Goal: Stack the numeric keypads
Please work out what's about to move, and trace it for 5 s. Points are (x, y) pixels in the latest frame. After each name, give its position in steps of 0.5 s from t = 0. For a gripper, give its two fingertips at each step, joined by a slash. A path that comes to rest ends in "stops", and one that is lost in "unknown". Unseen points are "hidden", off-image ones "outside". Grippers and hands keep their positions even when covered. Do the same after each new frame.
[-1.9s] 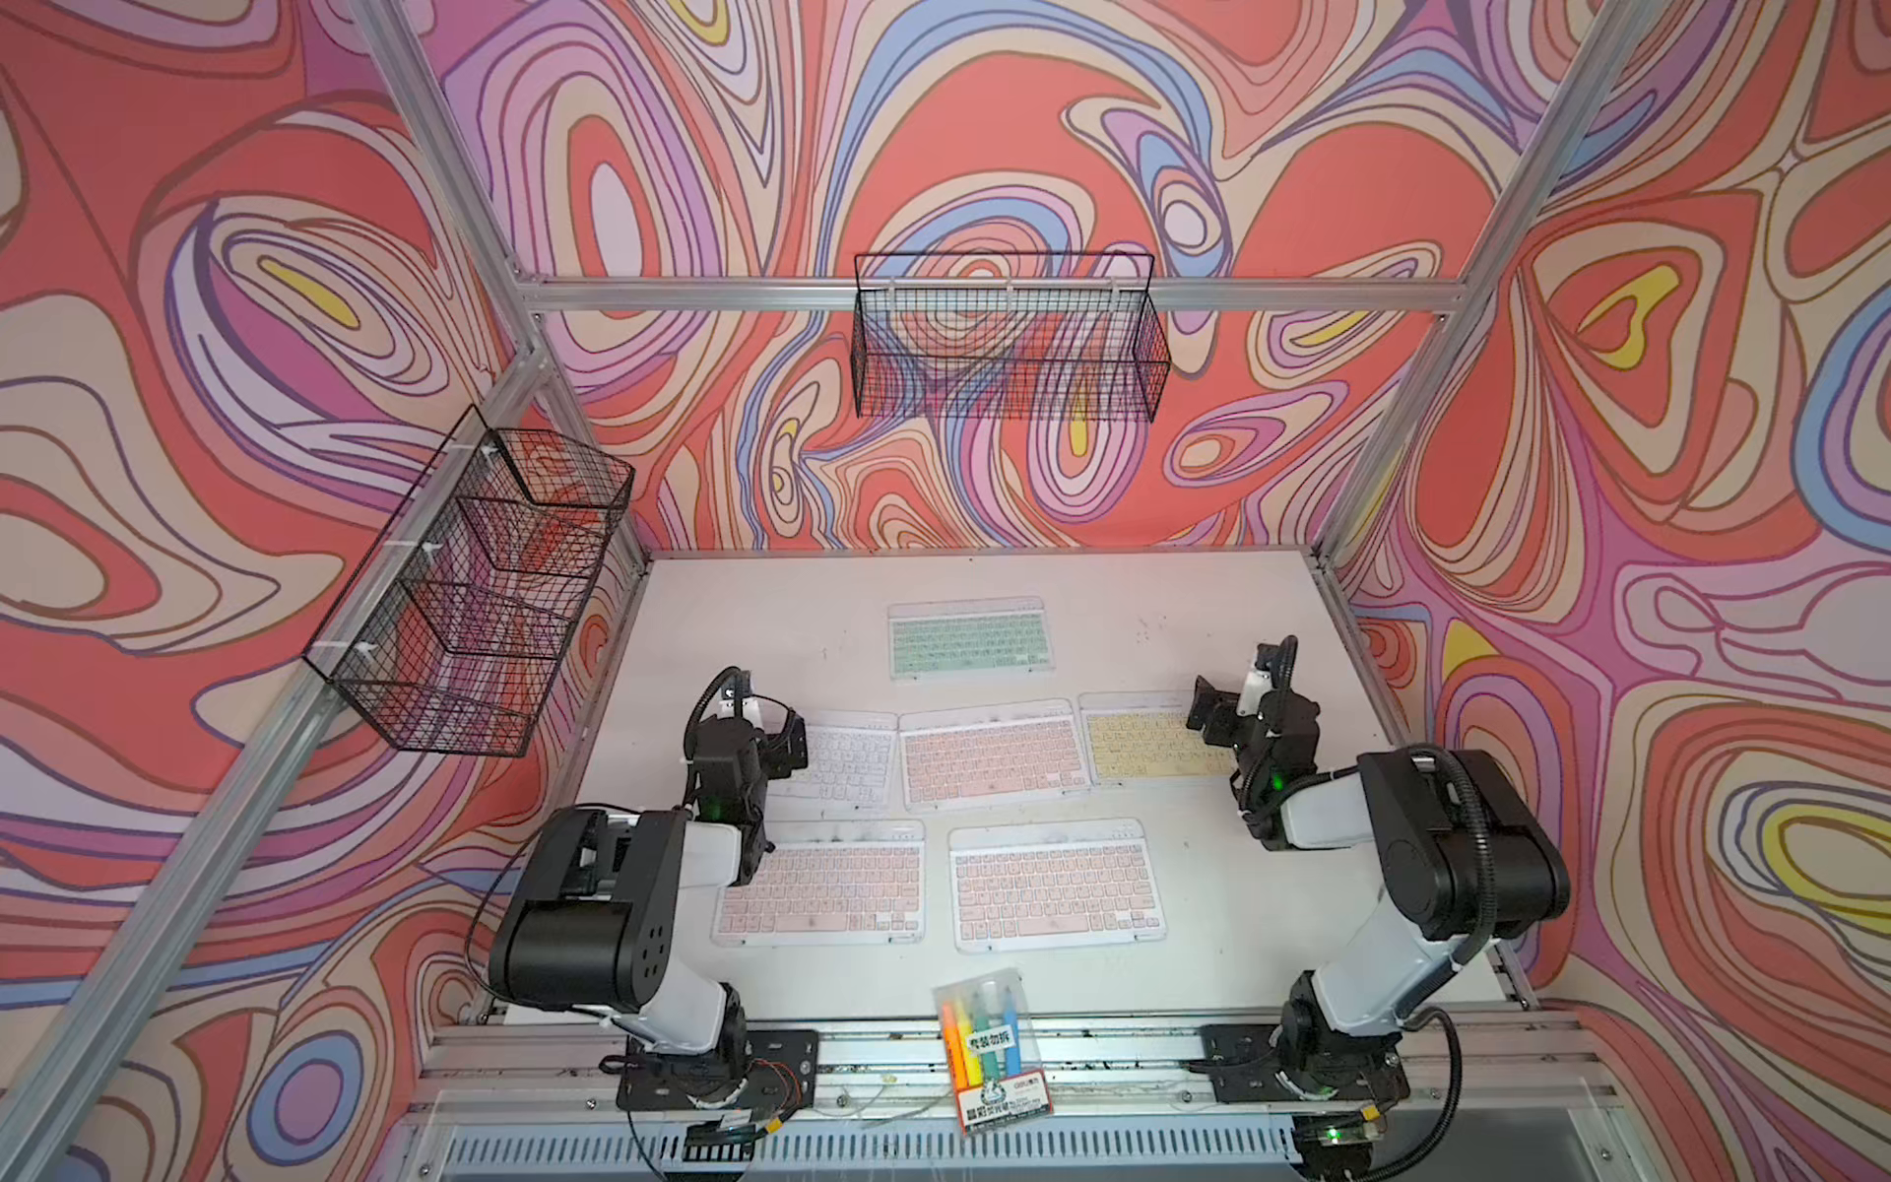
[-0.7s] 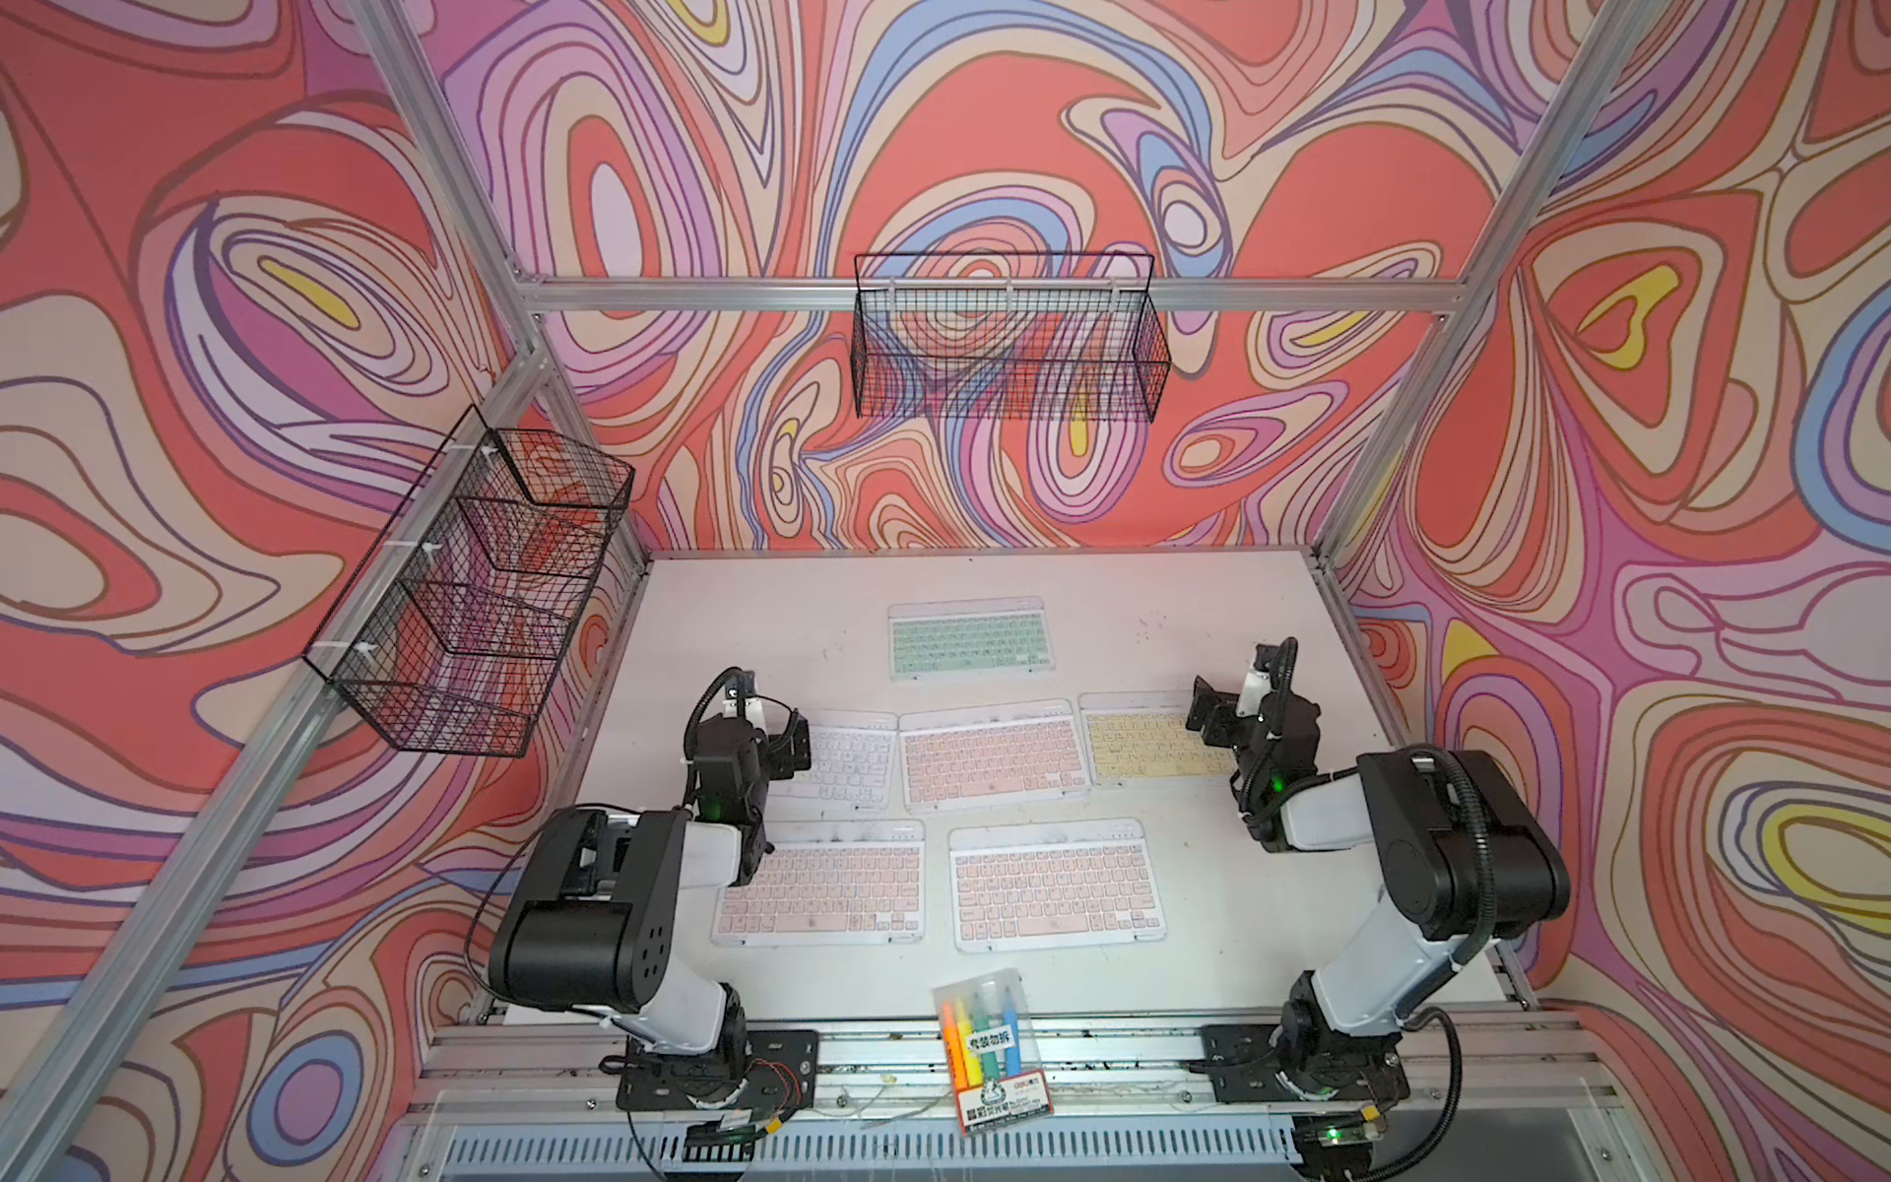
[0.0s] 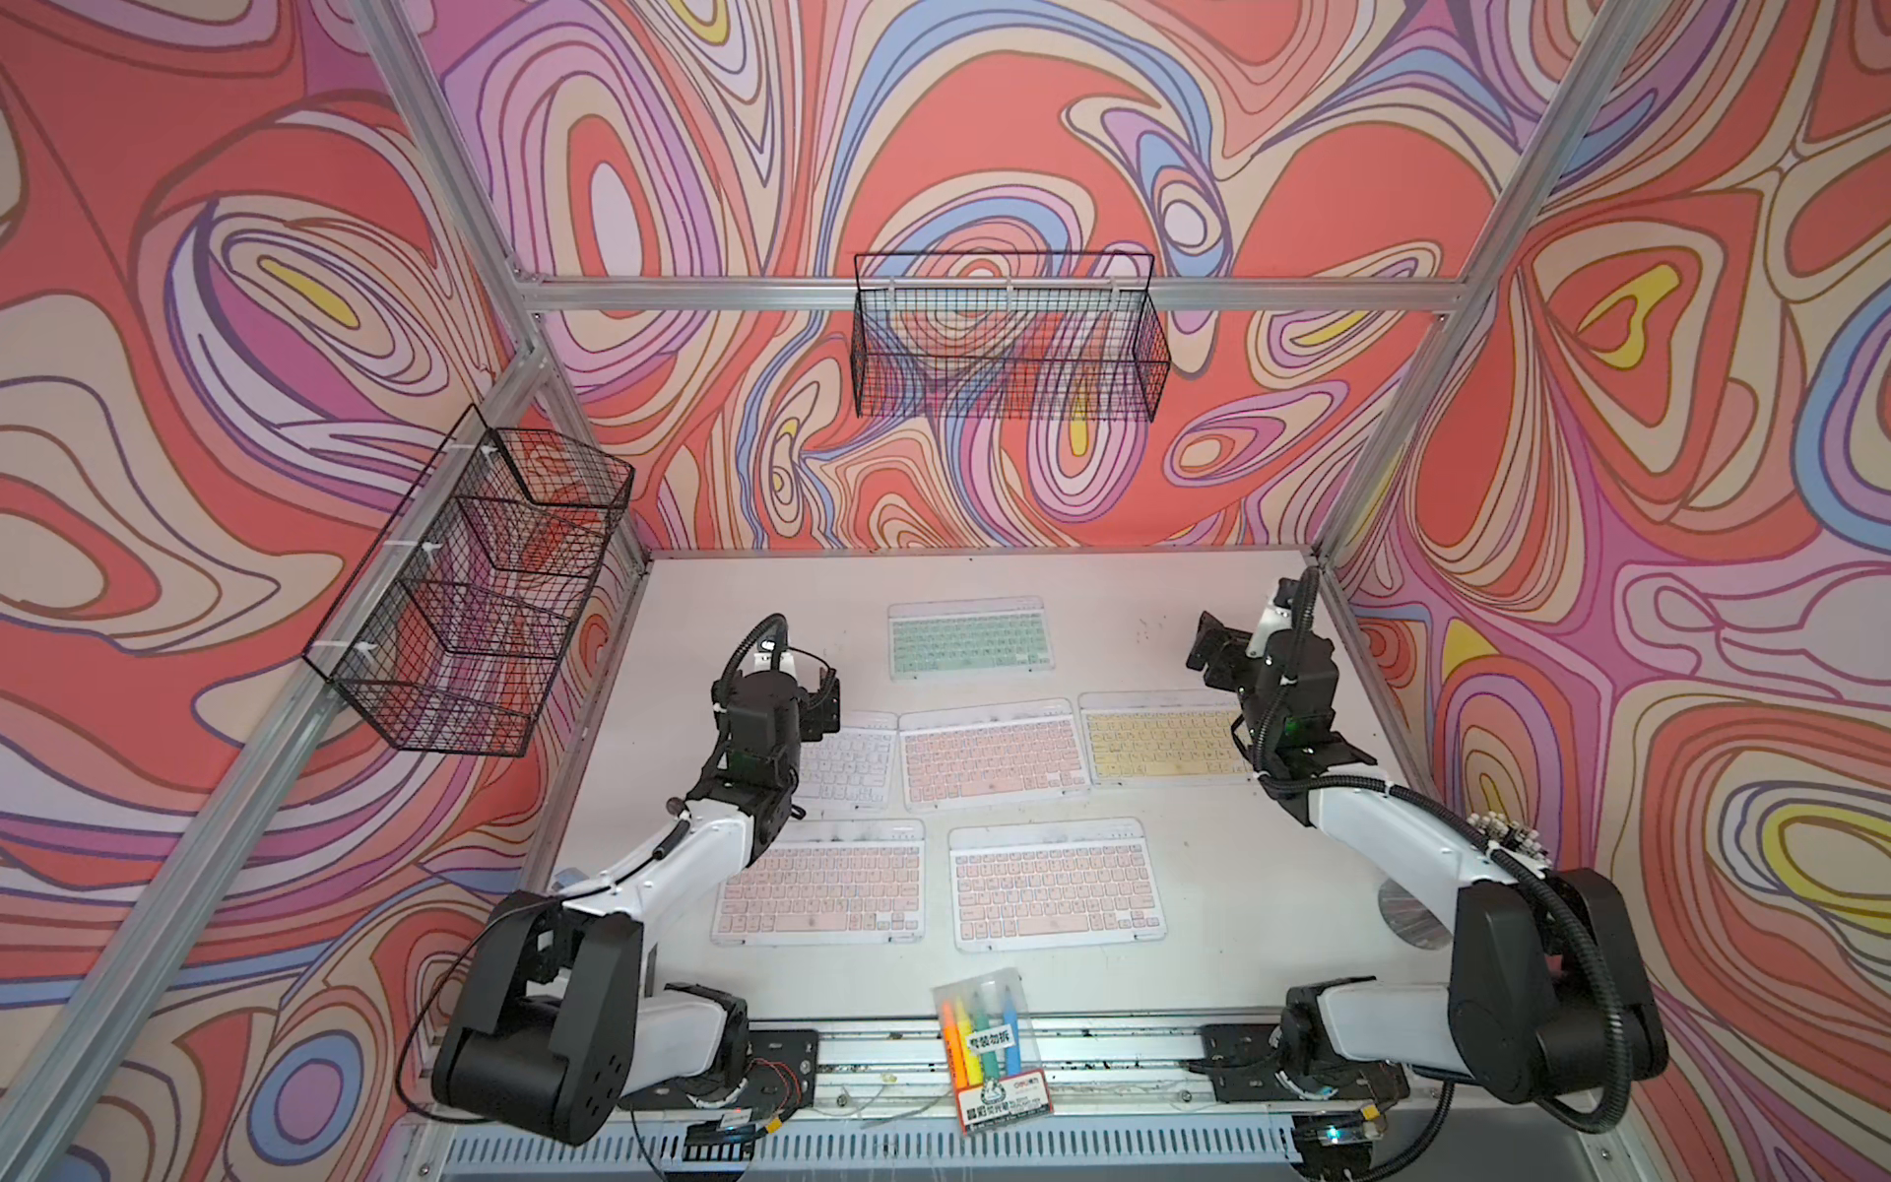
robot's left gripper: (744, 672)/(820, 671) (785, 705)/(861, 693) (847, 801)/(922, 793) (863, 864)/(936, 850) (911, 889)/(986, 887) (932, 886)/(1006, 883) (948, 890)/(1021, 887) (970, 874)/(1042, 874) (964, 876)/(1037, 876) stops
robot's right gripper: (1202, 618)/(1273, 633) (1108, 690)/(1175, 695) (1095, 728)/(1163, 735) (1120, 827)/(1176, 838) (1130, 850)/(1185, 863) (1123, 853)/(1175, 866) (1121, 868)/(1172, 880) (1127, 873)/(1180, 885) (1133, 878)/(1185, 890) (1115, 867)/(1162, 880) (1112, 870)/(1151, 884)

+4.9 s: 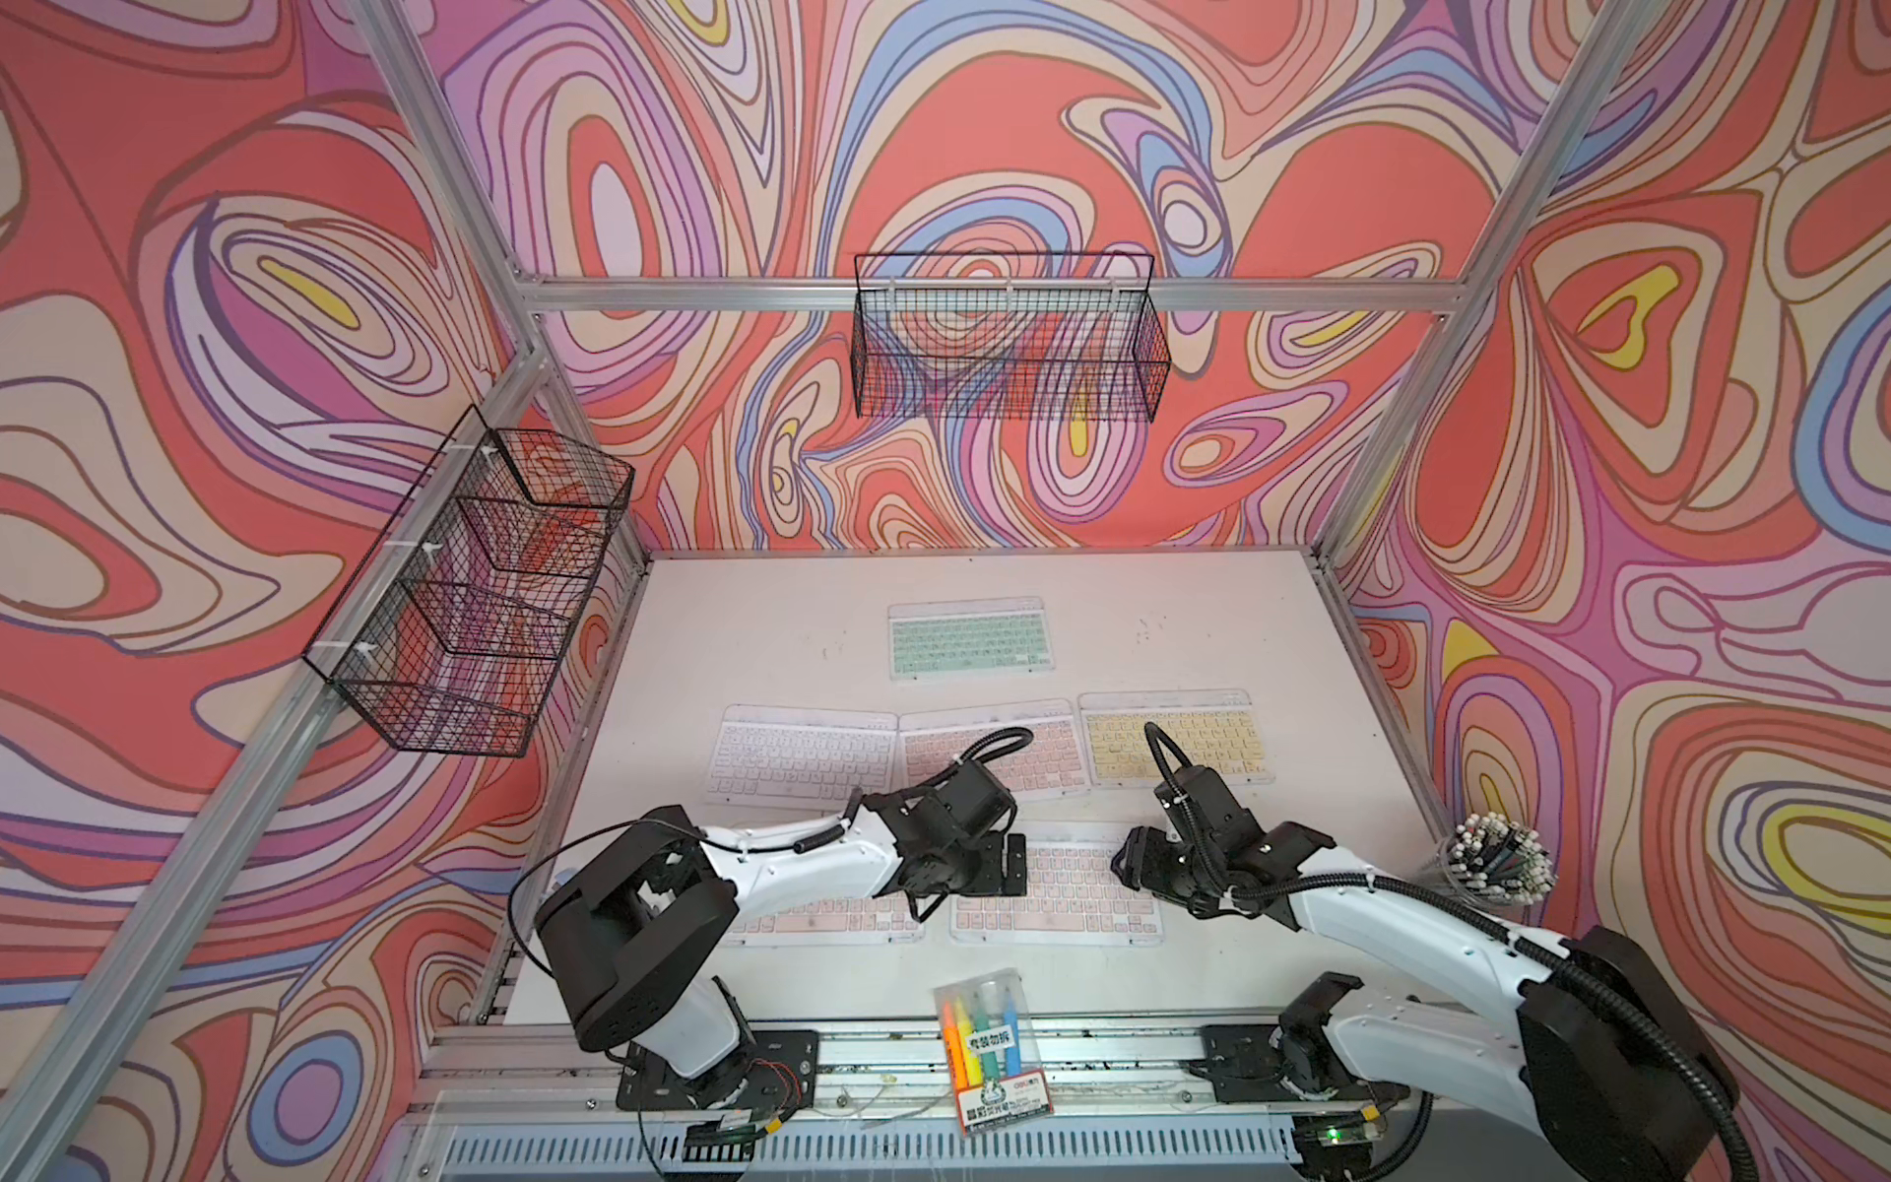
pink keyboard: (1055, 884) (1051, 887) (1046, 884) (1041, 874) (1035, 860) (1050, 835) (1067, 830) (1083, 824) (1082, 776) (1045, 711) (1008, 647)
robot's left gripper: (956, 878)/(1027, 876) (955, 869)/(1023, 862) (953, 852)/(1015, 836) (954, 848)/(1009, 828) (931, 890)/(998, 881) (941, 883)/(1008, 872) (983, 859)/(1034, 841) (962, 853)/(1026, 845) (913, 777)/(985, 771) (863, 757)/(934, 746) (855, 767)/(922, 751)
robot's right gripper: (1111, 866)/(1151, 881) (1115, 890)/(1150, 907) (1111, 886)/(1144, 906) (1111, 877)/(1146, 896) (1088, 809)/(1122, 825) (1090, 794)/(1120, 810) (1086, 815)/(1099, 822) (1121, 827)/(1122, 827) (1114, 775)/(1115, 776) (1050, 688)/(1050, 689) (1050, 632)/(1051, 632)

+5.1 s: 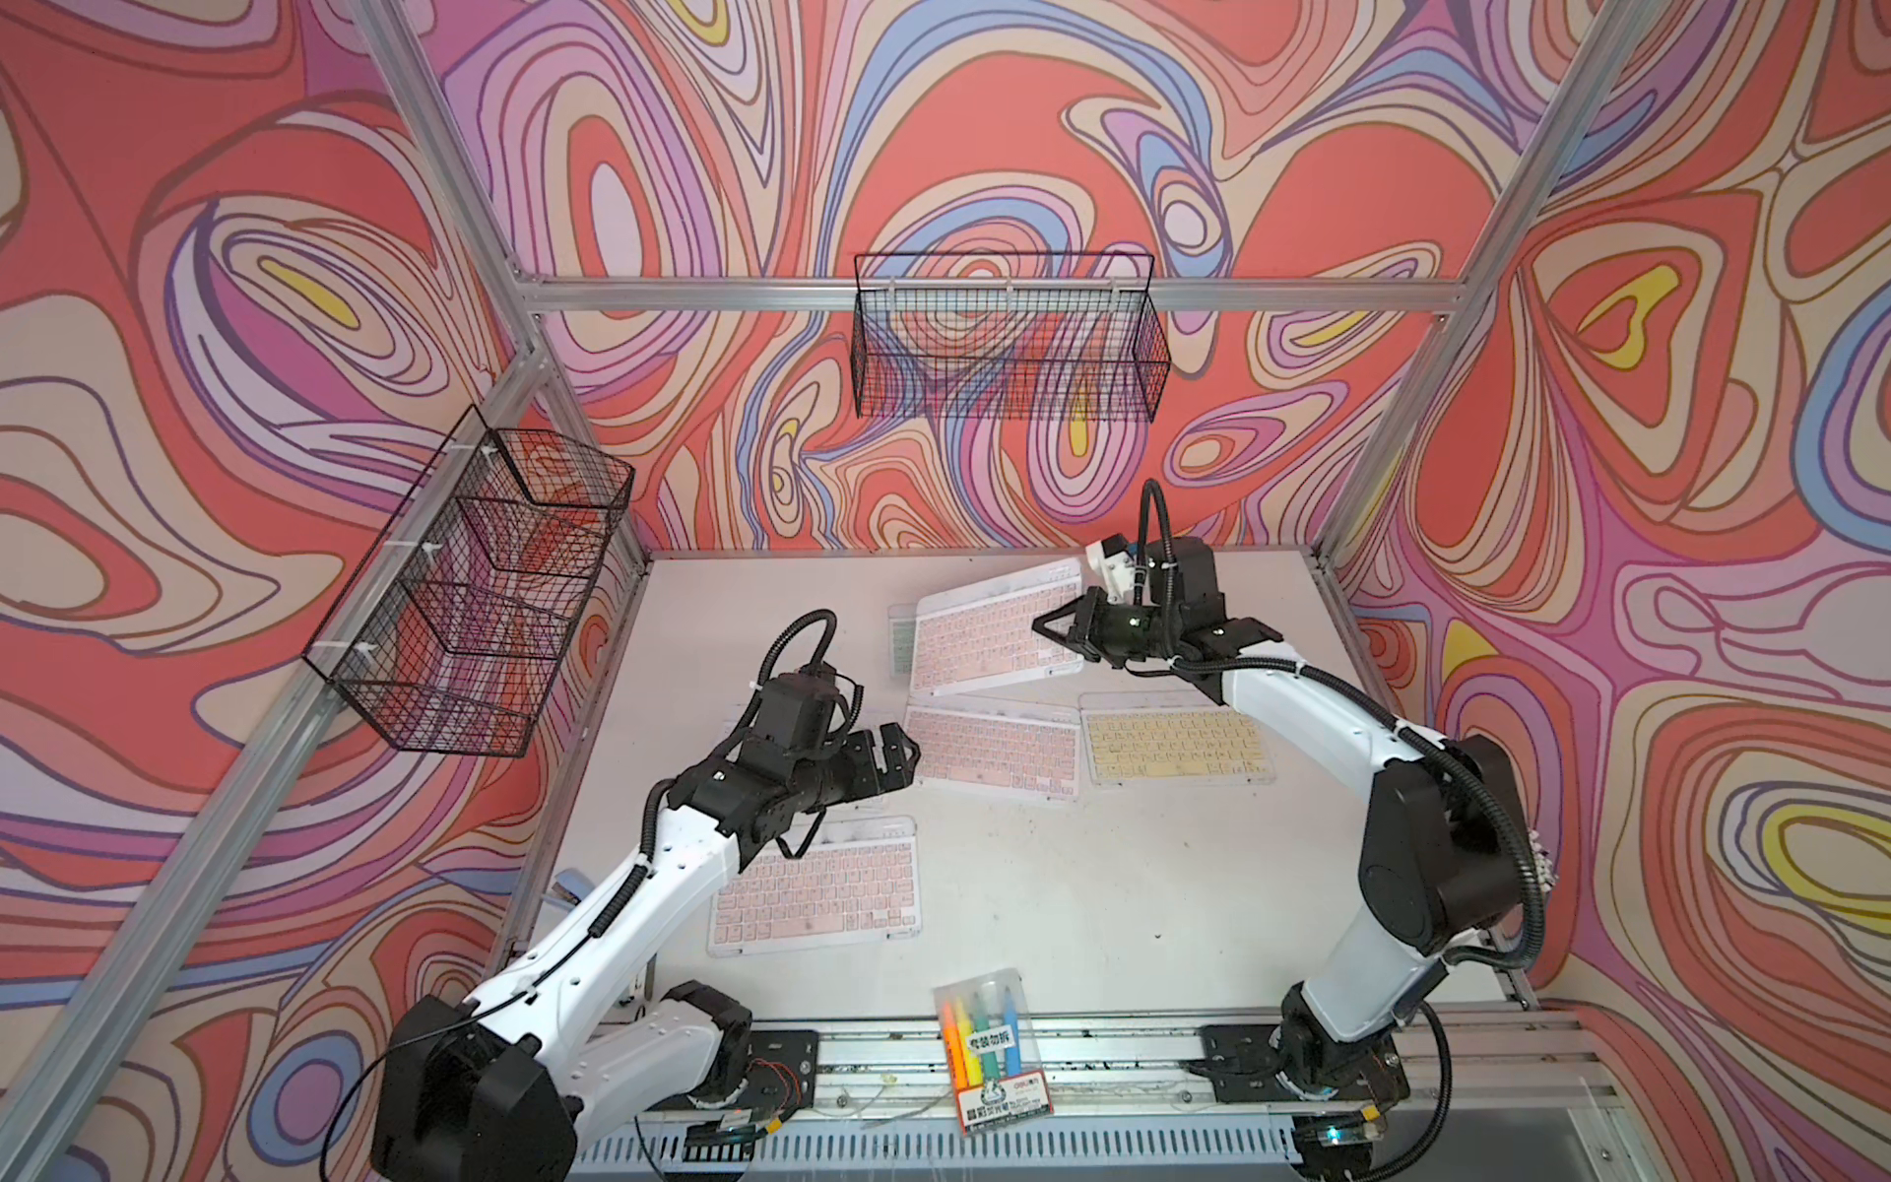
pink keyboard: (999, 629) (960, 607) (971, 584) (967, 615) (966, 622) stops
robot's left gripper: (851, 769)/(917, 751) (851, 760)/(915, 739) (851, 757)/(911, 733) (851, 755)/(911, 730) (851, 758)/(911, 733) (850, 758)/(910, 733) (850, 760)/(910, 735) (845, 757)/(905, 732) (794, 791)/(862, 763) (744, 877)/(816, 837) (716, 880)/(784, 829)
robot's right gripper: (1036, 624)/(1037, 624) (993, 600)/(994, 600) (1008, 578)/(1008, 578) (1006, 604)/(1006, 605) (1006, 615)/(1006, 615) (1007, 606)/(1015, 619) (1025, 609)/(1035, 622) (1061, 605)/(1087, 628) (1013, 676)/(1080, 674) (1029, 700)/(1101, 698) (987, 748)/(1059, 738)

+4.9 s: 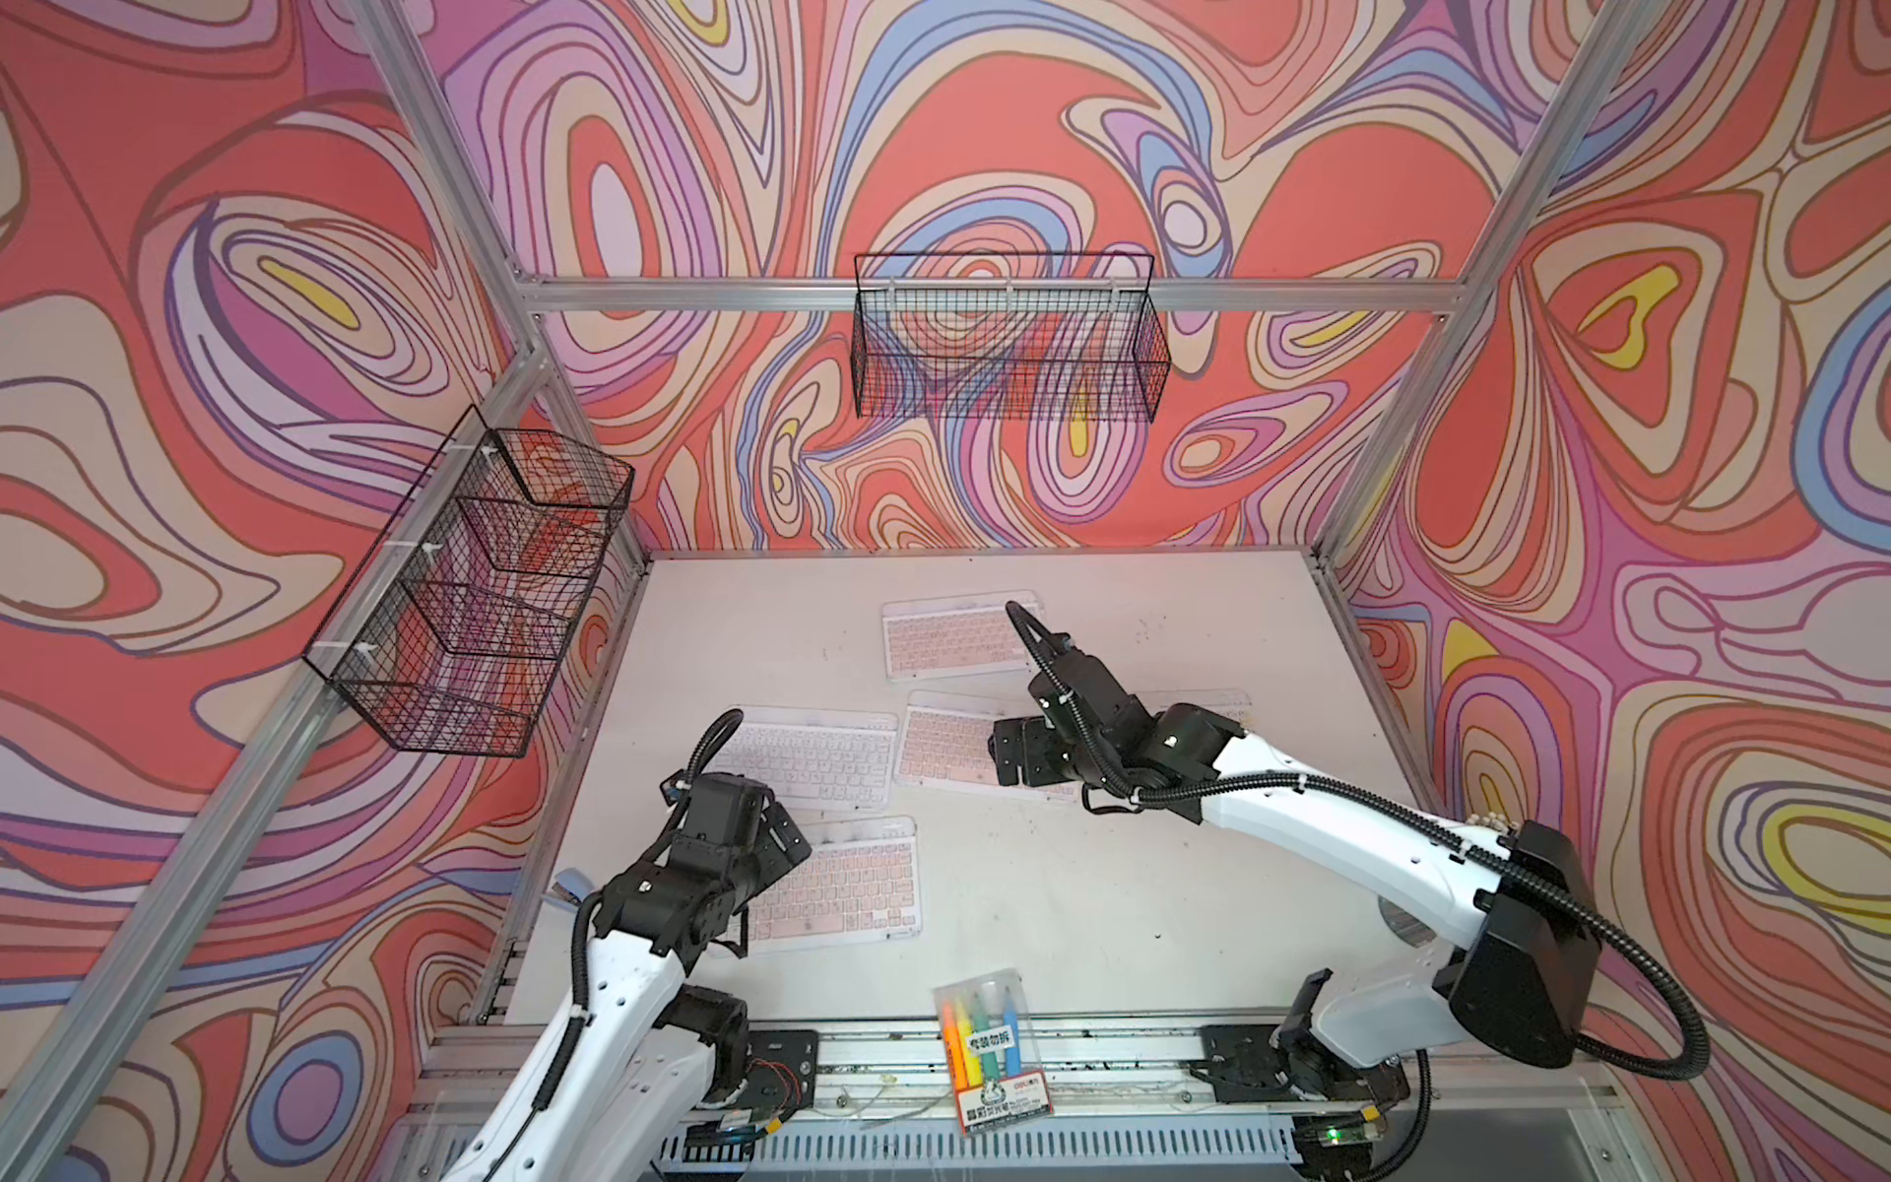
pink keyboard: (816, 886) (816, 886) (818, 884) (840, 879) (876, 873) (889, 874) (894, 875) (895, 875) (895, 875) (901, 872) (919, 869)
robot's left gripper: (720, 880)/(788, 830) (707, 918)/(773, 863) (708, 921)/(773, 866) (737, 901)/(795, 853) (787, 896)/(836, 854) (807, 921)/(862, 879) (783, 901)/(847, 862) (780, 901)/(847, 866) (793, 899)/(858, 865) (801, 892)/(864, 860) (818, 886)/(867, 854)
robot's right gripper: (992, 743)/(1064, 734) (971, 786)/(1041, 771) (955, 812)/(1025, 794) (947, 812)/(1016, 795) (950, 814)/(1018, 806) (951, 815)/(1022, 814) (950, 833)/(1011, 829) (943, 834)/(998, 831) (948, 845)/(1002, 842) (948, 845)/(997, 847) (968, 847)/(1014, 854)

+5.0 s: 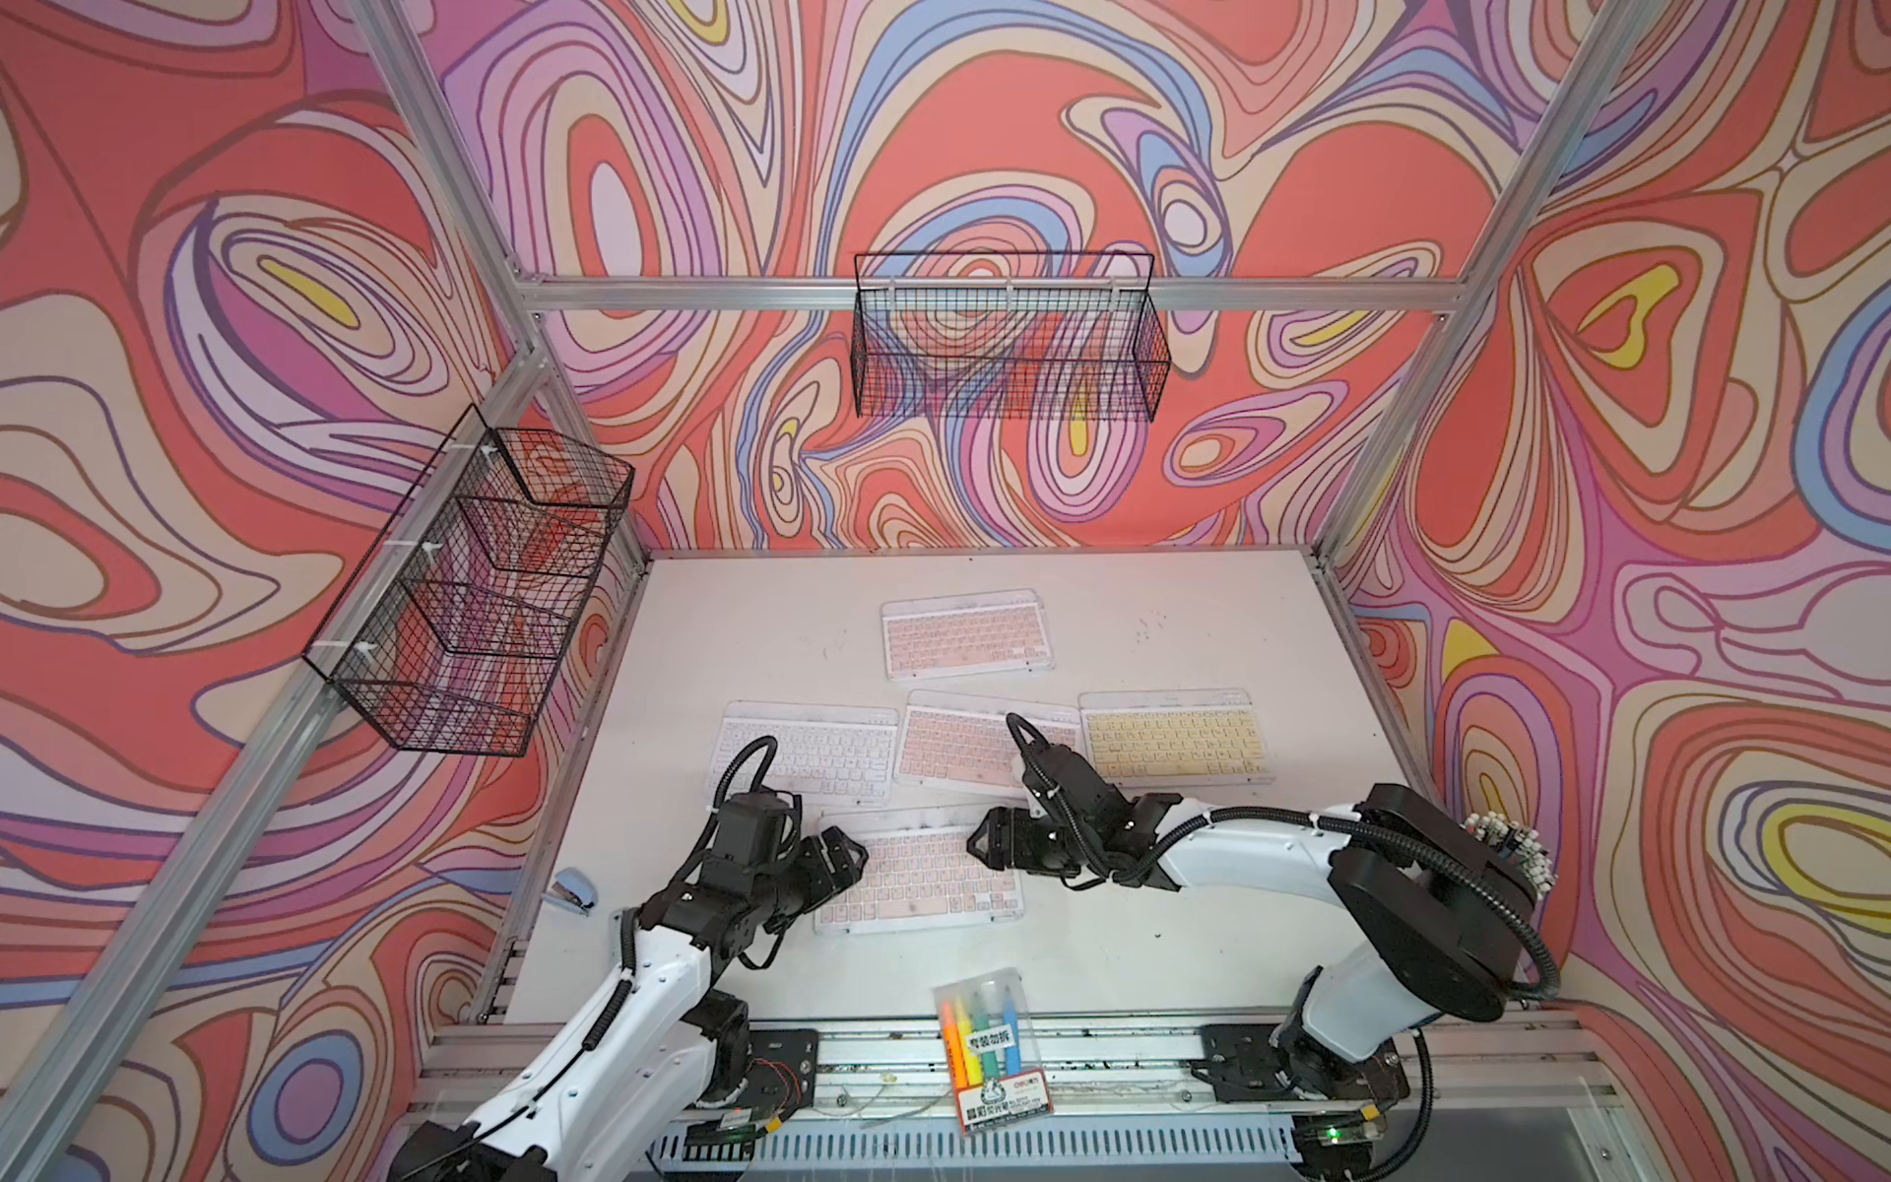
pink keyboard: (919, 869) (934, 867) (940, 863) (935, 869) (937, 868) (932, 852) (928, 824) (945, 770) (973, 737) (980, 699) (981, 684)
robot's left gripper: (818, 886)/(867, 854) (835, 890)/(870, 859) (854, 875)/(878, 848) (861, 878)/(879, 860) (863, 875)/(870, 869) (872, 858)/(874, 856) (861, 830)/(863, 829) (885, 764)/(886, 763) (908, 726)/(909, 724) (906, 693)/(906, 691) (906, 689)/(906, 687)
robot's right gripper: (968, 847)/(1014, 854) (986, 847)/(1032, 856) (990, 845)/(1035, 855) (984, 857)/(1028, 867) (987, 857)/(1031, 867) (983, 846)/(1025, 855) (1001, 791)/(1043, 797) (1062, 700)/(1099, 708) (1078, 671)/(1098, 684) (1067, 665)/(1082, 680) (1059, 663)/(1065, 676)

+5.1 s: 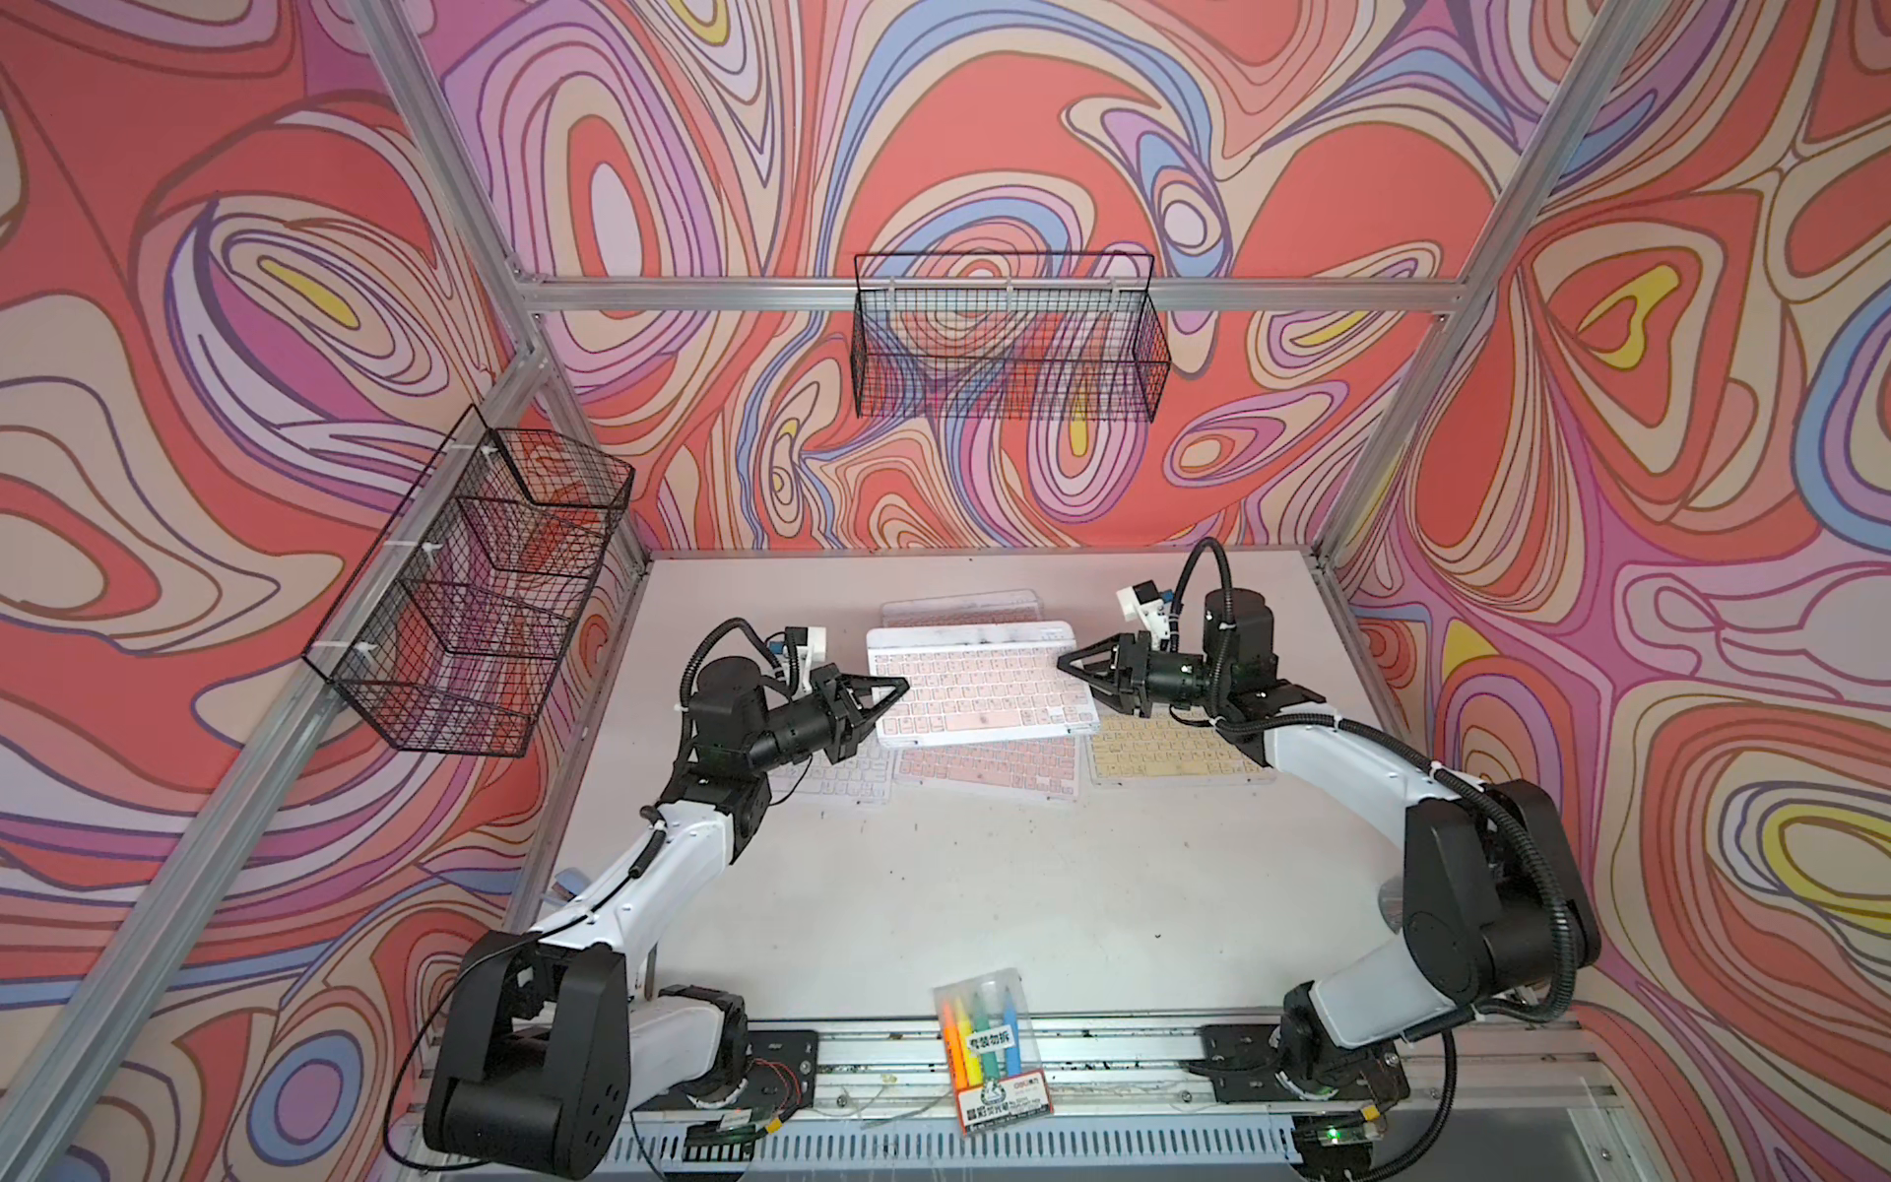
pink keyboard: (981, 683) (973, 663) (965, 643) (957, 624) (957, 621) (966, 615) (967, 620) stops
robot's left gripper: (906, 688)/(907, 687) (904, 701)/(909, 677) (860, 704)/(893, 666) (841, 732)/(887, 699) (841, 734)/(887, 702) (842, 734)/(887, 702) (843, 737)/(888, 704) (843, 744)/(888, 711) (841, 754)/(888, 720) (833, 756)/(883, 720) (864, 758)/(923, 732)
robot's right gripper: (1058, 662)/(1063, 674) (1059, 659)/(1059, 659) (1036, 611)/(1036, 611) (1015, 591)/(1015, 591) (1015, 589)/(1016, 590) (1028, 587)/(1028, 587) (1029, 604)/(1030, 604) (1028, 610)/(1034, 625) (1028, 604)/(1038, 621) (1035, 593)/(1058, 619) (1035, 611)/(1079, 631)

